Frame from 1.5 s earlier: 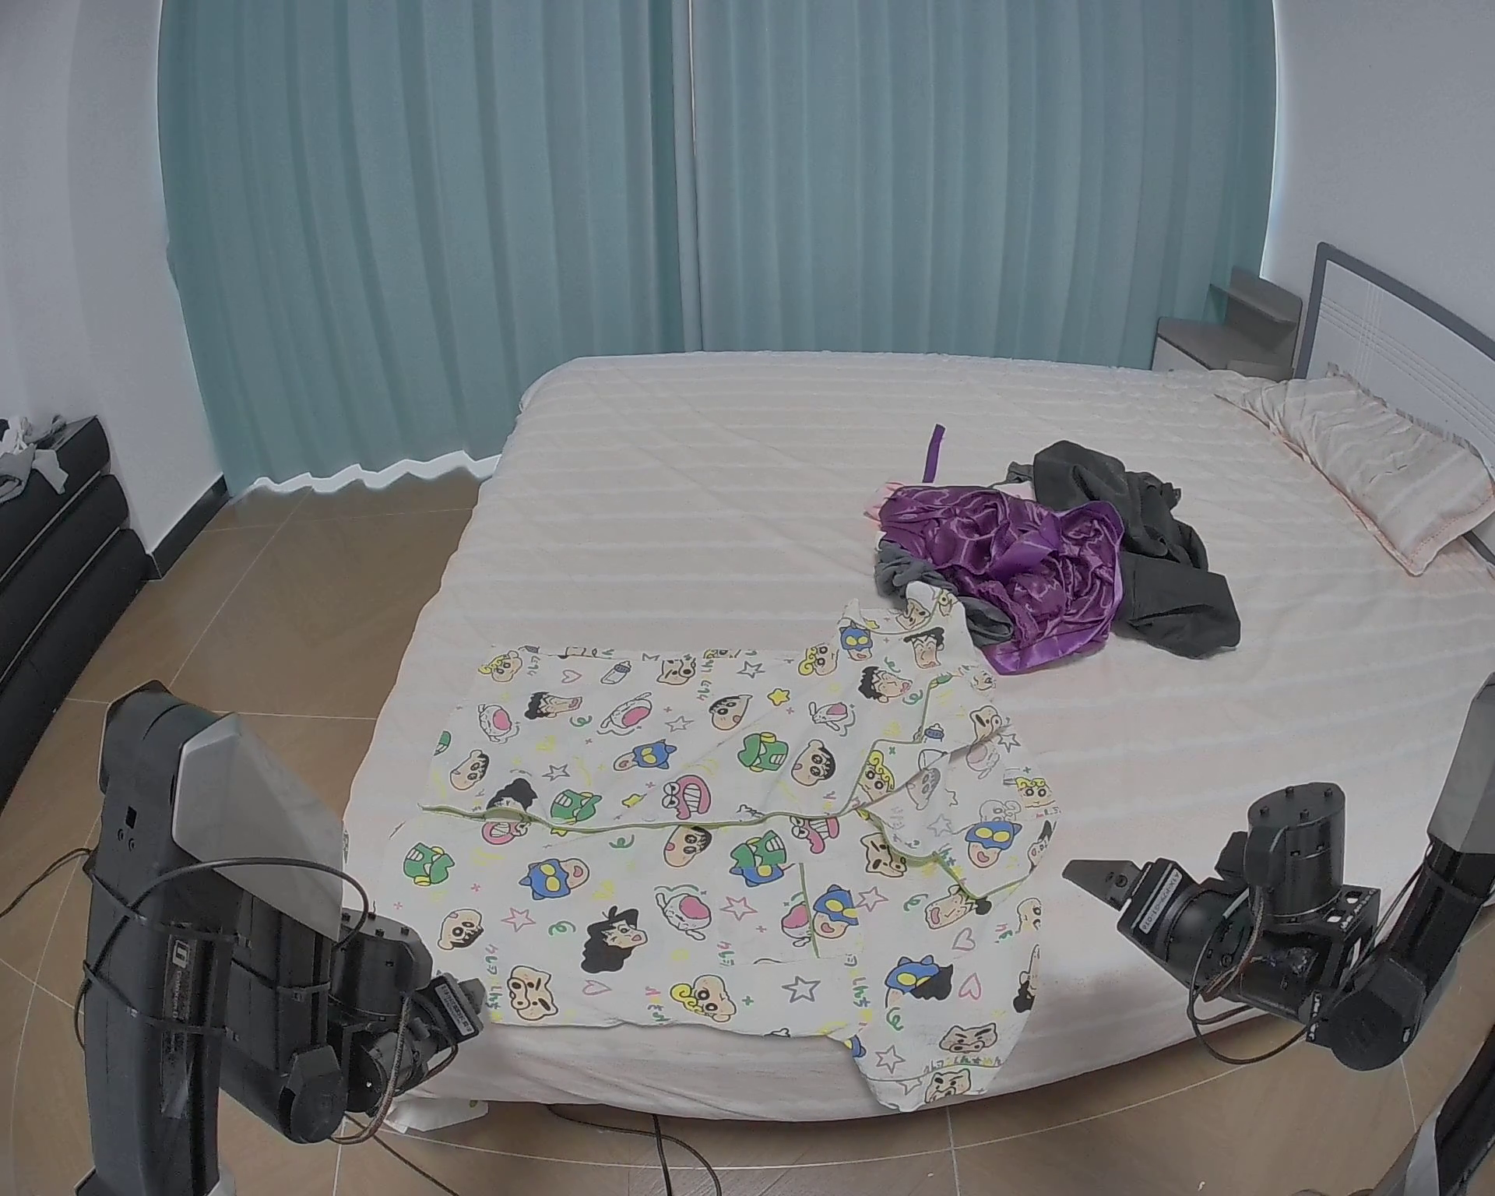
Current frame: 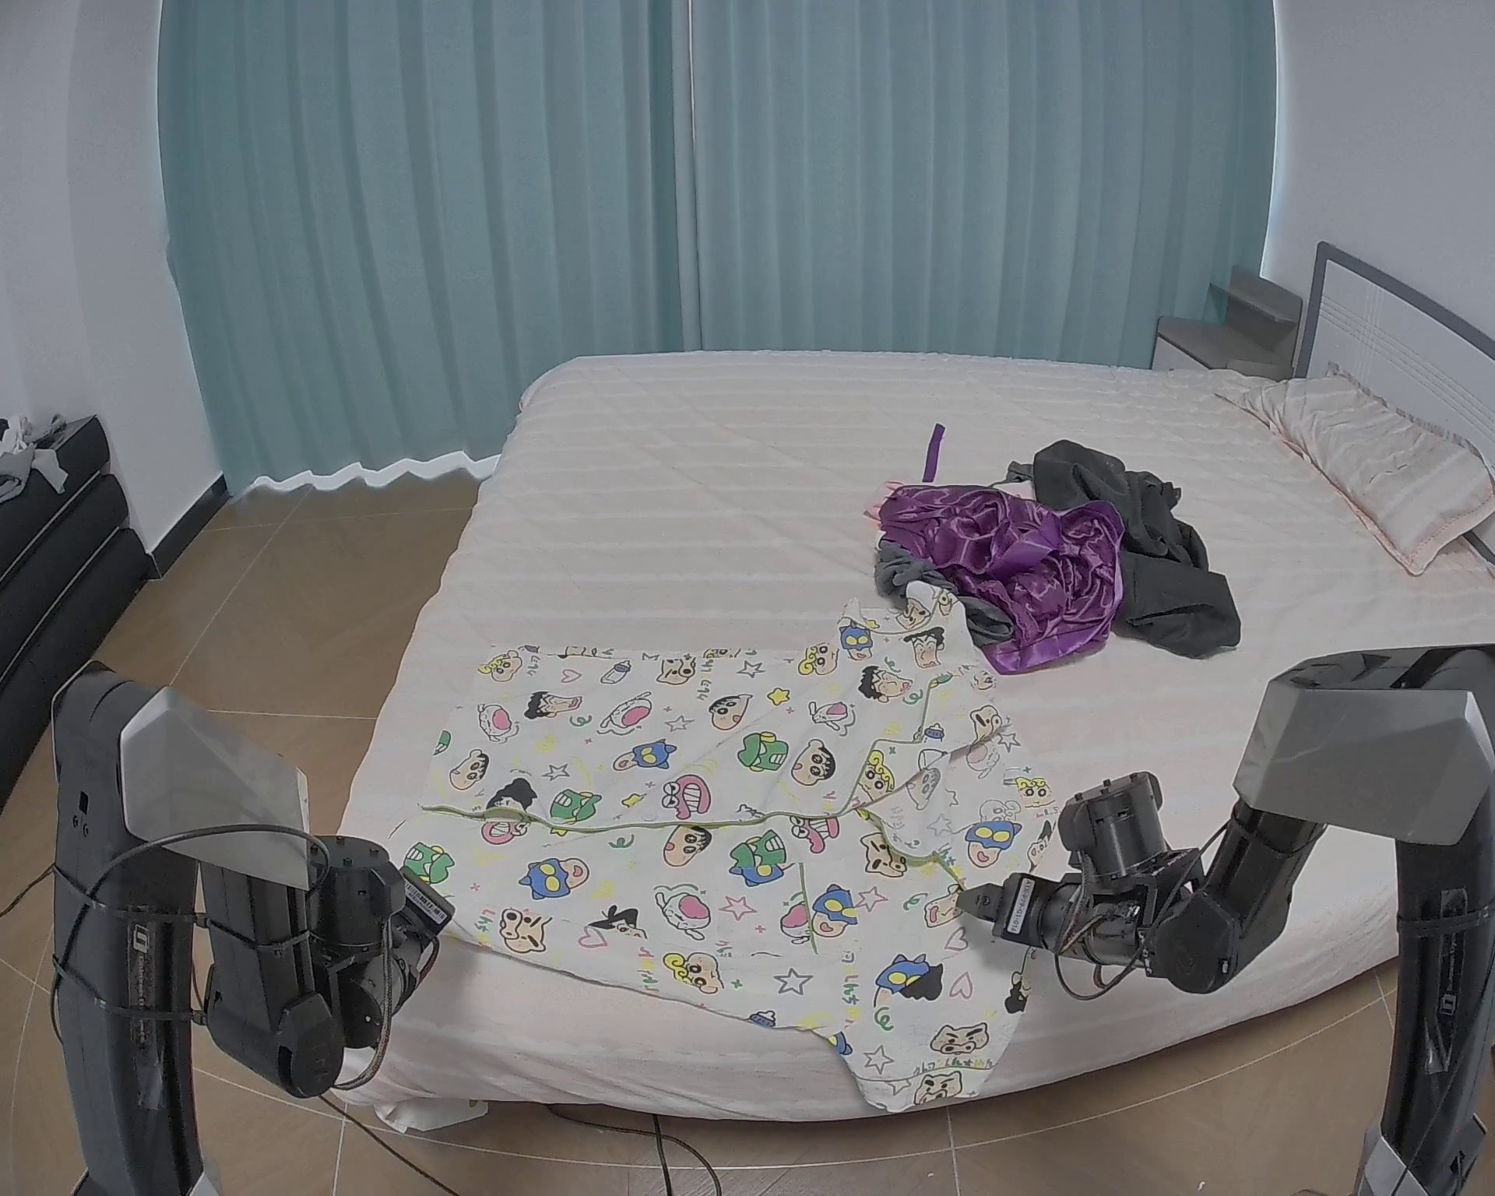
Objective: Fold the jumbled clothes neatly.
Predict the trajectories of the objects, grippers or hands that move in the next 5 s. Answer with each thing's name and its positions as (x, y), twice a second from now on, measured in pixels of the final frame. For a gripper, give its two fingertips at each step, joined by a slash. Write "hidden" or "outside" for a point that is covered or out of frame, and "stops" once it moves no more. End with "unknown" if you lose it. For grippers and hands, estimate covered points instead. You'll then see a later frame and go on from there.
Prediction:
robot's left gripper: (410, 896)/(413, 893) (412, 899)/(415, 895) (416, 901)/(419, 898) (418, 904)/(420, 901) (419, 905)/(421, 902) (418, 905)/(421, 902) (419, 904)/(421, 901) (418, 906)/(420, 903) (400, 907)/(403, 903) (395, 941)/(398, 938) (389, 959)/(393, 956)
robot's right gripper: (966, 898)/(1053, 922) (1007, 845)/(1011, 846) (994, 787)/(1013, 794) (1022, 814)/(1103, 845) (1048, 852)/(1130, 883) (956, 976)/(1050, 983) (952, 977)/(1030, 984) (1013, 987)/(1019, 987) (1057, 981)/(1062, 981) (1084, 998)/(1089, 998) (1098, 1014)/(1103, 1014)

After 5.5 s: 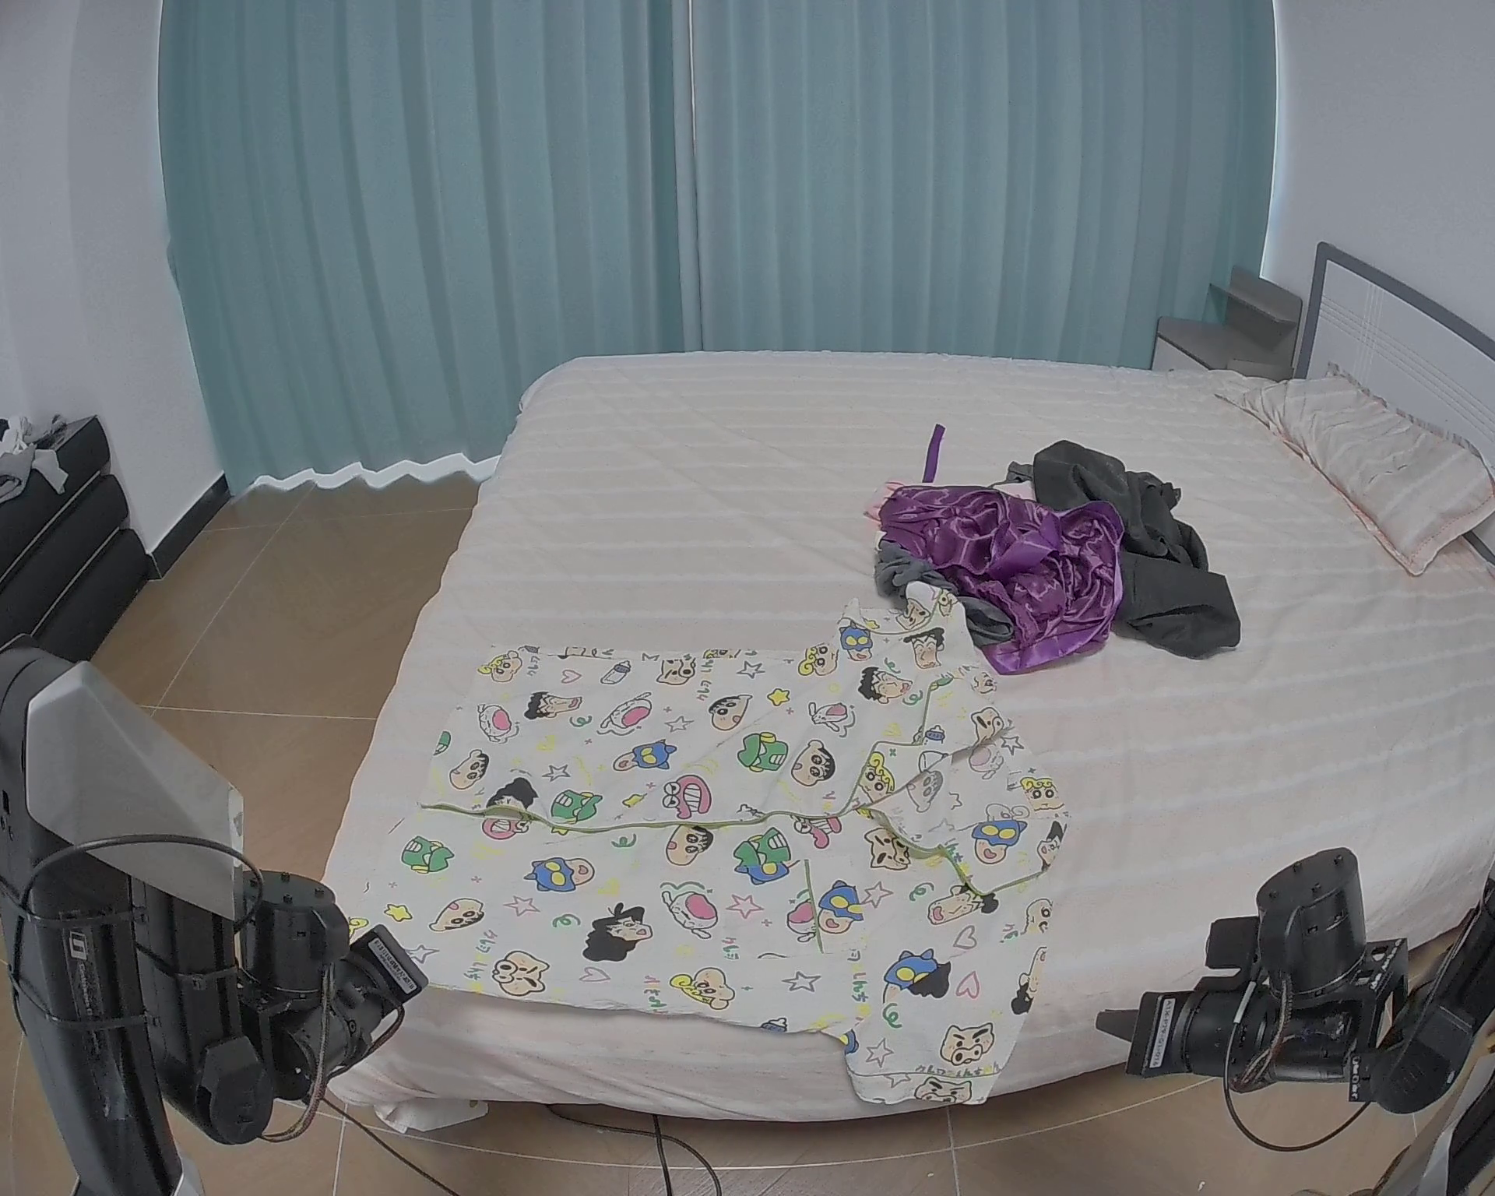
white cartoon-print pajama shirt: (733, 843) (729, 841) (729, 841) (730, 842) (730, 834) (726, 813) stops
robot's right gripper: (1102, 1017)/(1107, 1017) (1104, 1015)/(1109, 1014) (1031, 997)/(1081, 997) (950, 935)/(1044, 944) (991, 892)/(995, 893) (984, 785)/(988, 786) (982, 816)/(1067, 835) (1031, 831)/(1115, 851) (963, 945)/(1052, 937) (935, 957)/(1024, 948) (978, 955)/(983, 954)

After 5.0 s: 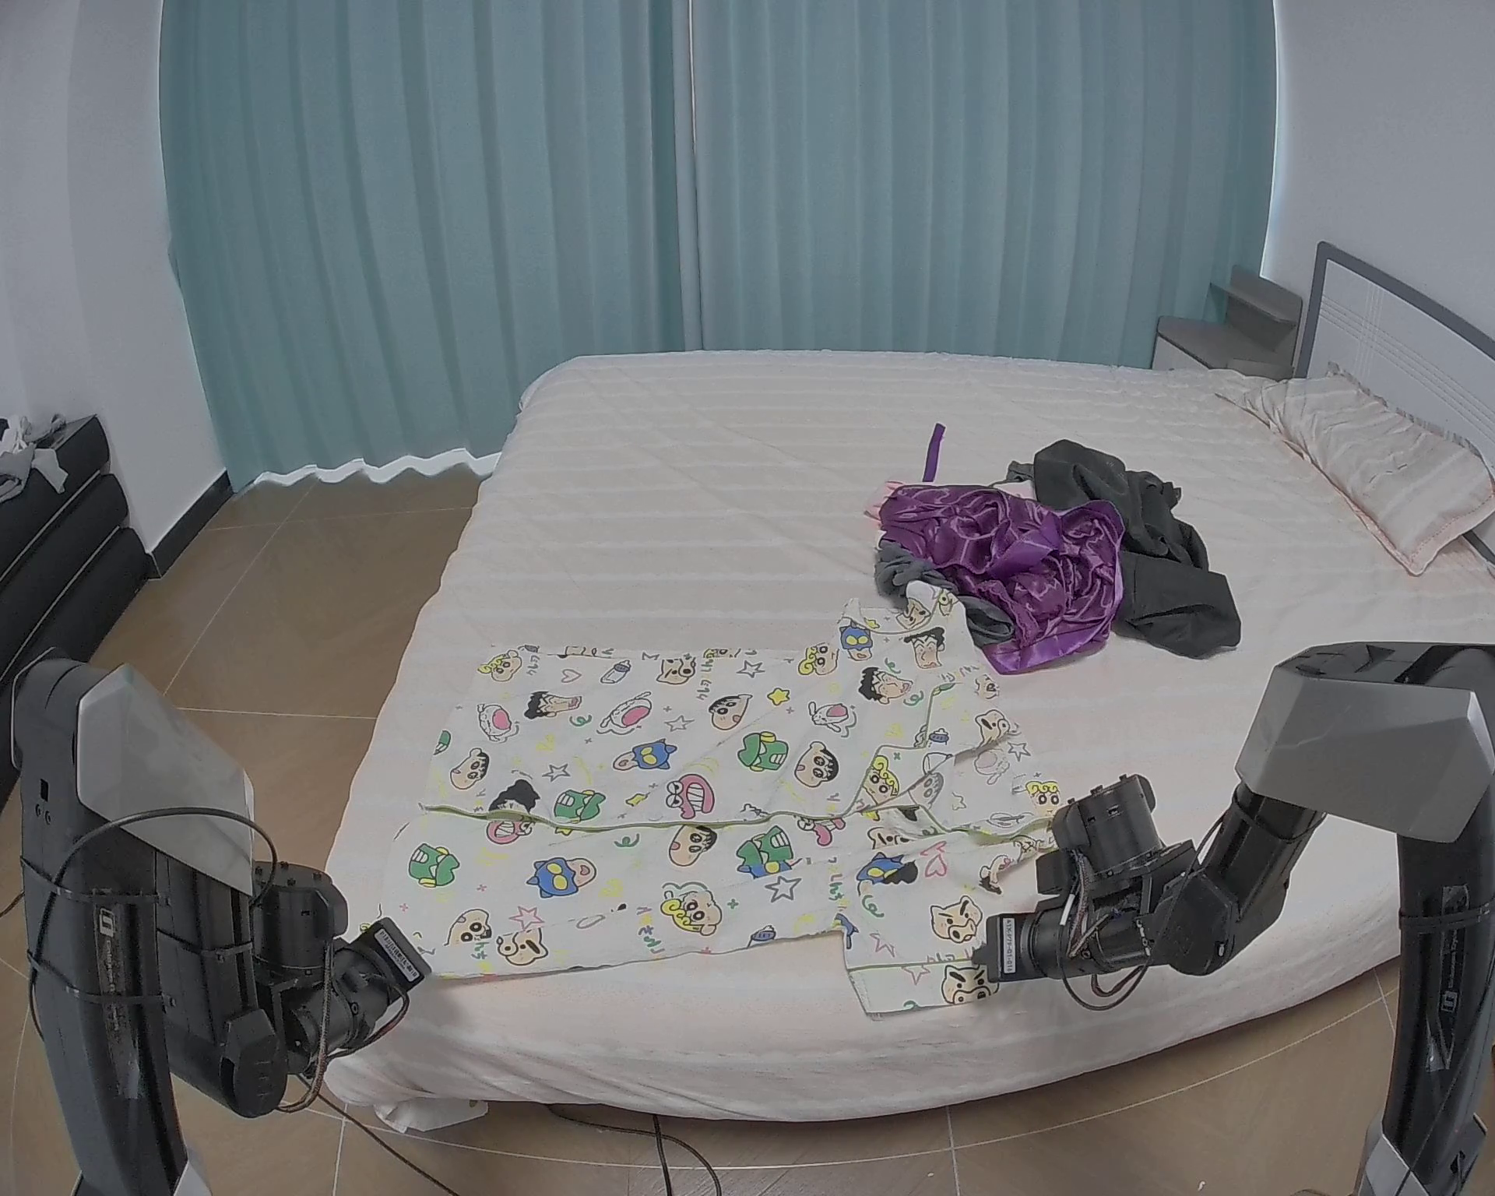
white cartoon-print pajama shirt: (731, 806) (733, 815) (731, 825) (733, 832) (735, 839) (736, 857) (739, 864) (745, 850) (741, 827) (740, 813) (740, 805)
robot's left gripper: (404, 953)/(408, 951) (399, 941)/(402, 938) (389, 930)/(393, 928) (380, 948)/(384, 946) (384, 959)/(388, 958) (379, 993)/(384, 991) (380, 981)/(385, 980) (403, 921)/(408, 920) (432, 868)/(436, 866) (436, 833)/(440, 830) (442, 824)/(446, 821)
robot's right gripper: (978, 955)/(983, 954) (1011, 952)/(1016, 952) (1067, 973)/(1072, 973) (1086, 994)/(1091, 994) (1086, 1023)/(1091, 1023) (1097, 1050)/(1102, 1049) (1082, 1041)/(1087, 1040) (1047, 959)/(1053, 959) (1033, 879)/(1038, 880) (1031, 842)/(1036, 843) (1024, 798)/(1028, 800)

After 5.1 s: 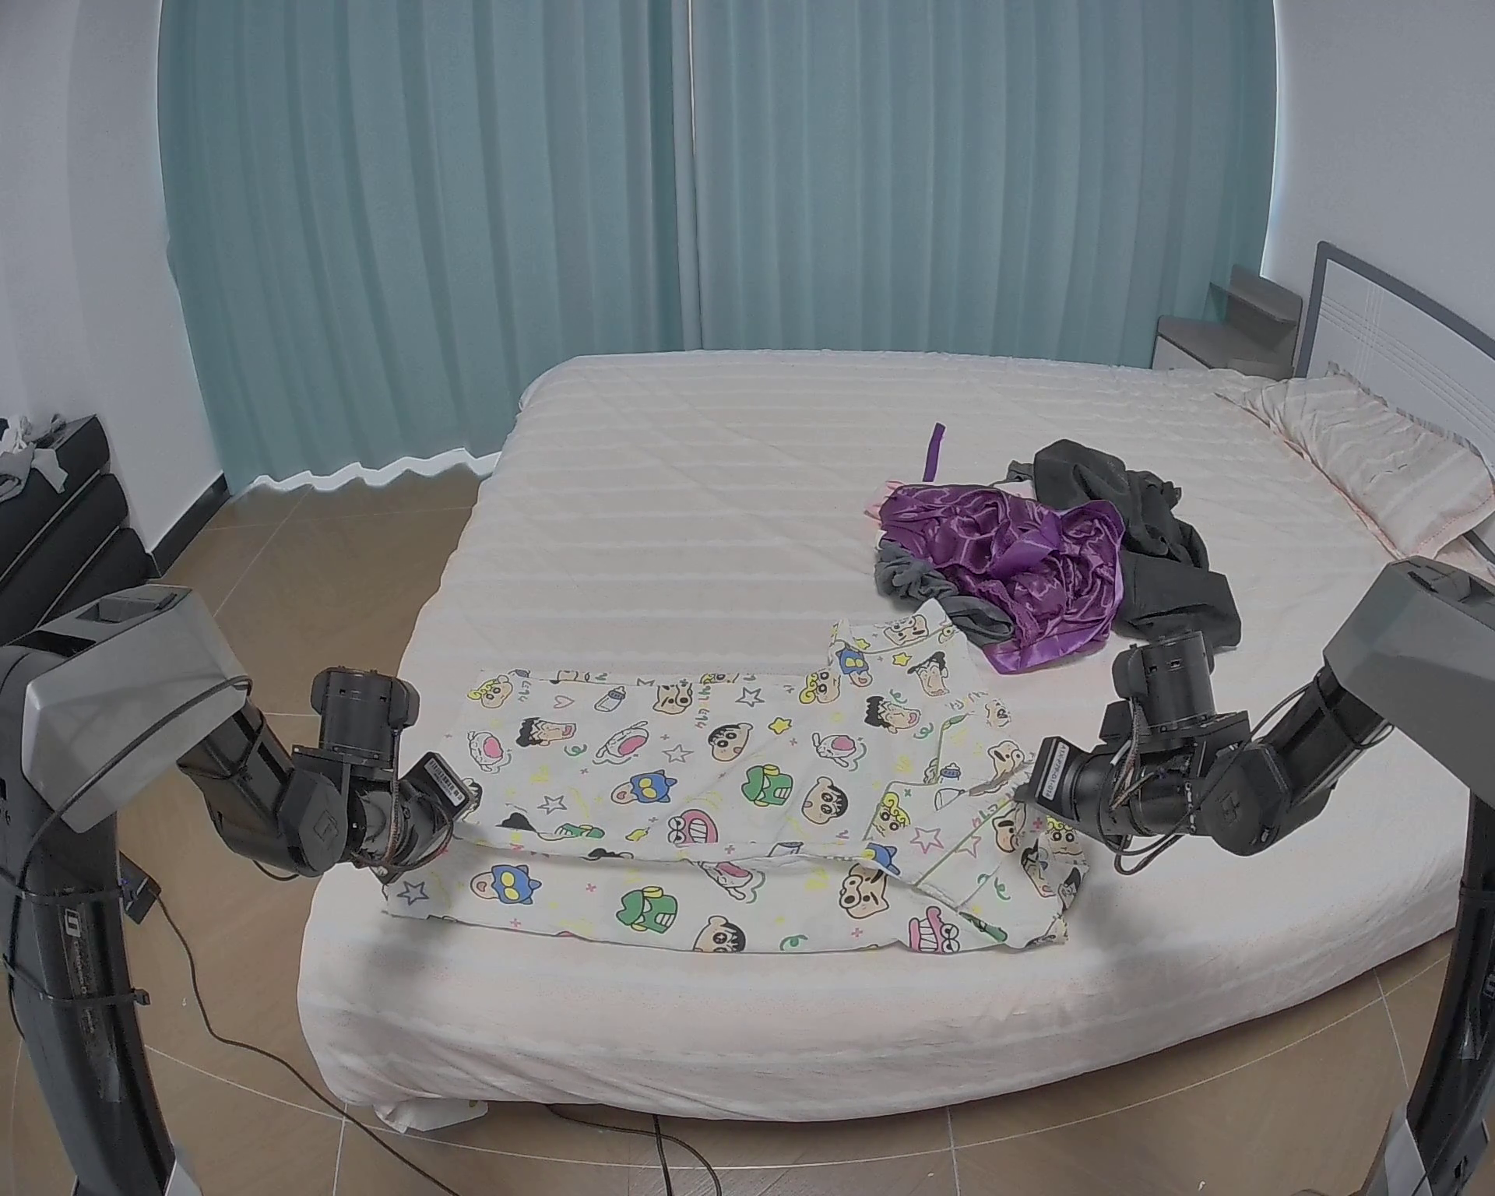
robot's left gripper: (444, 819)/(447, 816) (454, 815)/(458, 811) (407, 840)/(471, 772) (356, 862)/(396, 769) (395, 887)/(417, 778) (407, 901)/(430, 794) stops
robot's right gripper: (1019, 795)/(1024, 797) (1009, 796)/(1014, 798) (988, 752)/(1059, 811) (987, 760)/(1049, 844) (949, 793)/(1014, 874) (939, 805)/(1006, 877) (950, 804)/(1000, 861) (998, 837)/(1002, 840) (995, 853)/(999, 857) (987, 811)/(991, 814) (995, 869)/(1000, 872)

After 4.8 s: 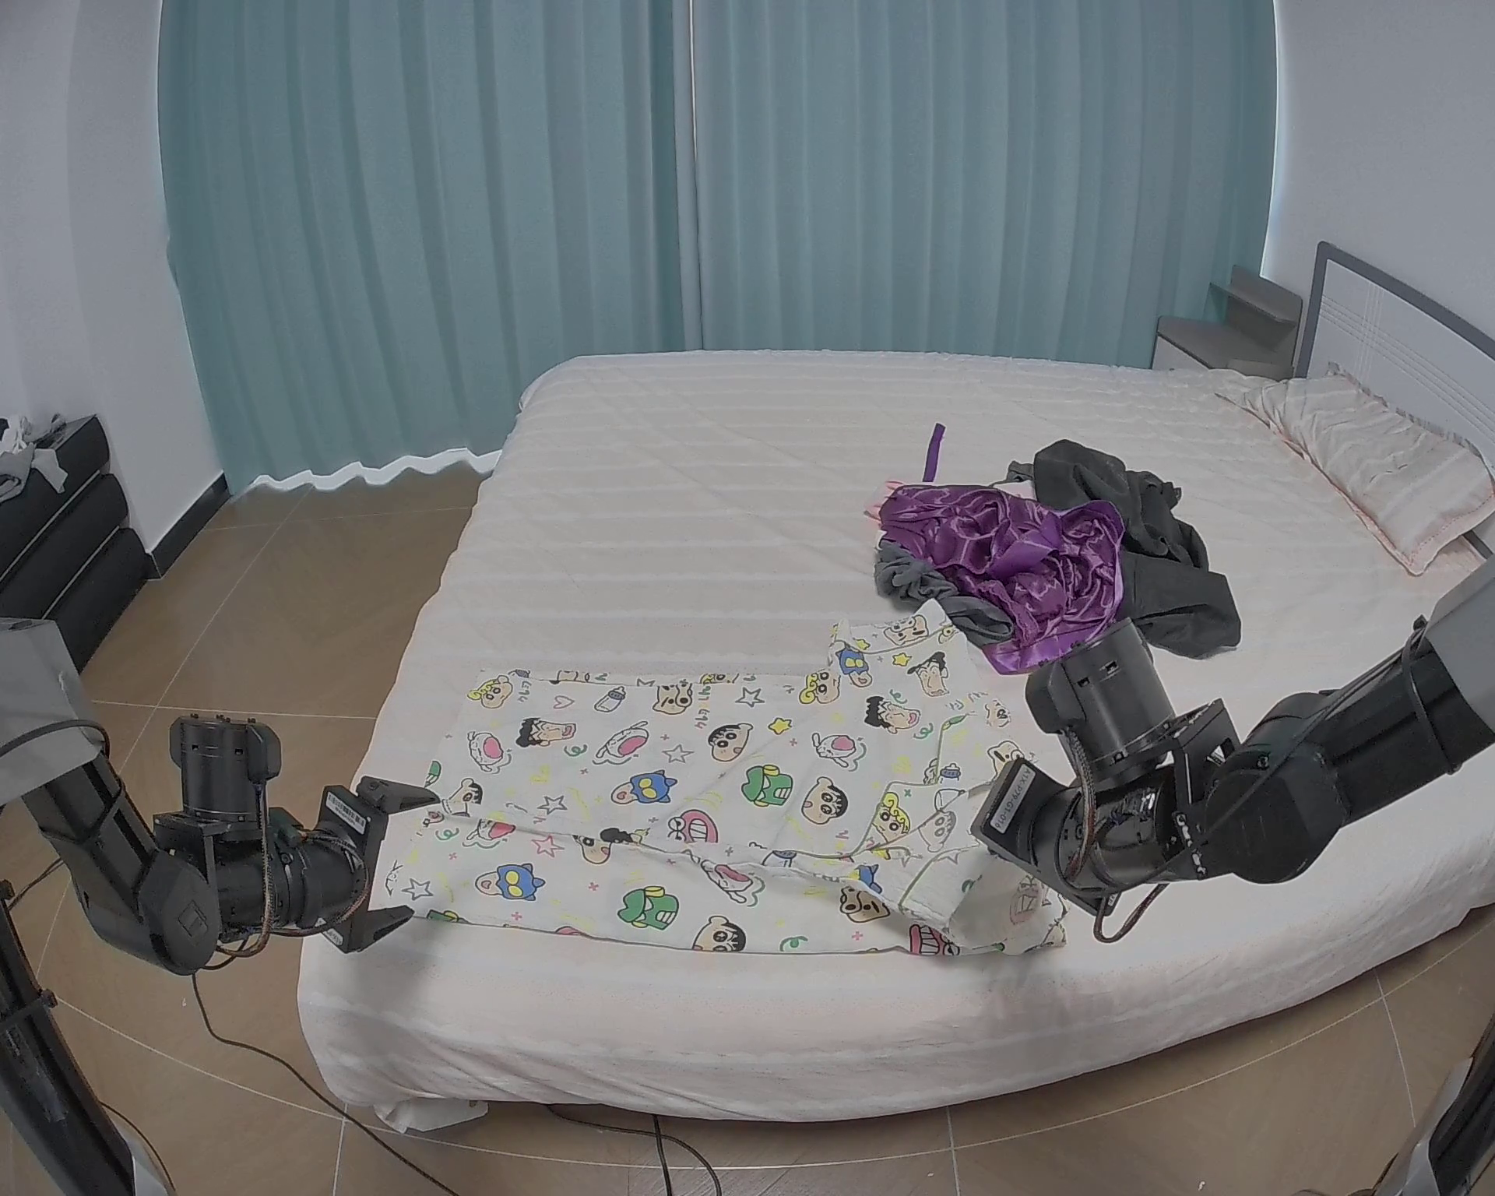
white cartoon-print pajama shirt: (740, 804) (742, 807) (743, 808) (744, 837) (745, 885) (747, 906) stops
robot's left gripper: (409, 907)/(434, 800) (409, 907)/(434, 801) (408, 908)/(436, 805) (405, 911)/(434, 808) (404, 910)/(434, 808) (359, 894)/(426, 839) (375, 915)/(454, 911) (387, 934)/(464, 933) (420, 939)/(430, 939) stops
robot's right gripper: (996, 844)/(1000, 847) (960, 864)/(1021, 900) (941, 854)/(1043, 919) (1011, 840)/(1095, 911) (1063, 843)/(1140, 907) (1052, 880)/(1131, 936) (1042, 921)/(1124, 967) (1038, 935)/(1122, 980) (1028, 933)/(1113, 971) (995, 971)/(1077, 959) (980, 1007)/(1050, 985)

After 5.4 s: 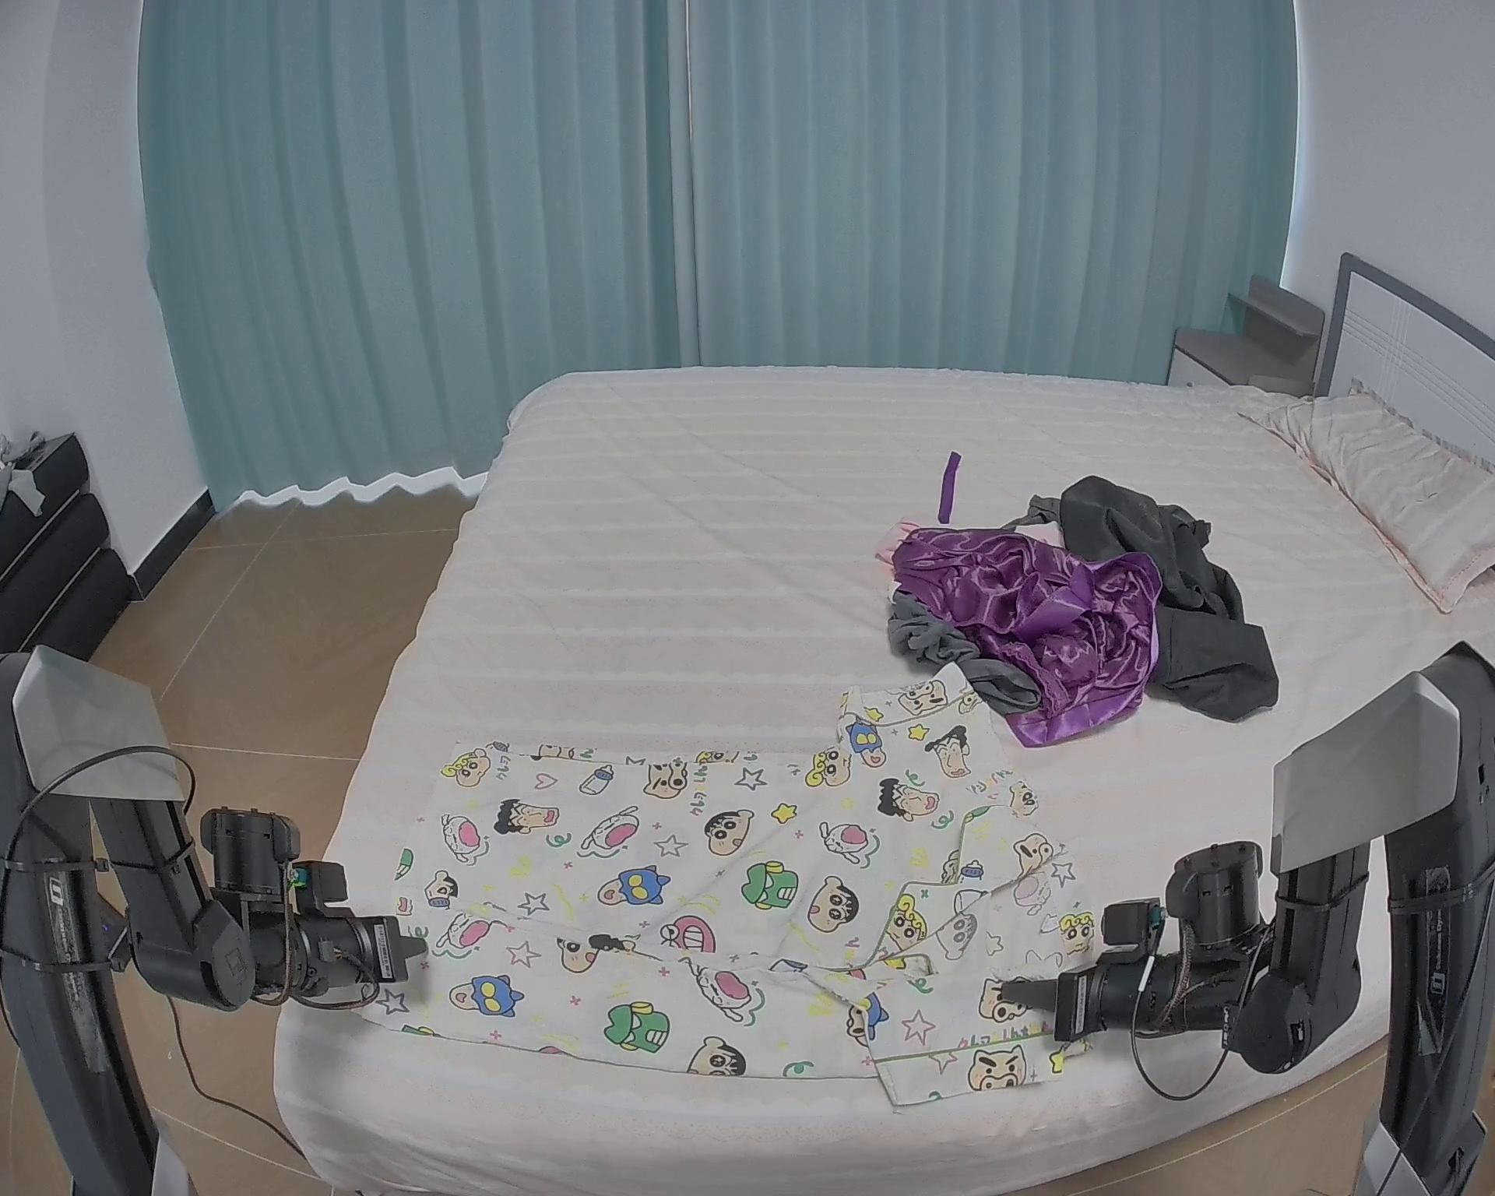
white cartoon-print pajama shirt: (747, 906) (745, 891) (745, 888) (745, 888) (745, 888) (745, 887) (745, 883) (745, 894) (741, 930) (729, 951) (713, 963)
robot's left gripper: (419, 944)/(423, 943) (418, 948)/(422, 947) (417, 949)/(421, 949) (385, 951)/(454, 941) (374, 937)/(440, 906) (367, 908)/(421, 860) (366, 900)/(419, 852) (359, 880)/(410, 829) (360, 882)/(410, 830) (363, 883)/(412, 827) (331, 814)/(387, 763)
robot's right gripper: (1007, 988)/(1011, 987) (1017, 932)/(1021, 931) (1010, 916)/(1014, 915) (991, 902)/(1064, 891) (997, 845)/(1075, 853) (930, 920)/(1013, 931) (939, 896)/(1014, 918) (981, 847)/(1049, 880) (1005, 823)/(1069, 861) stops

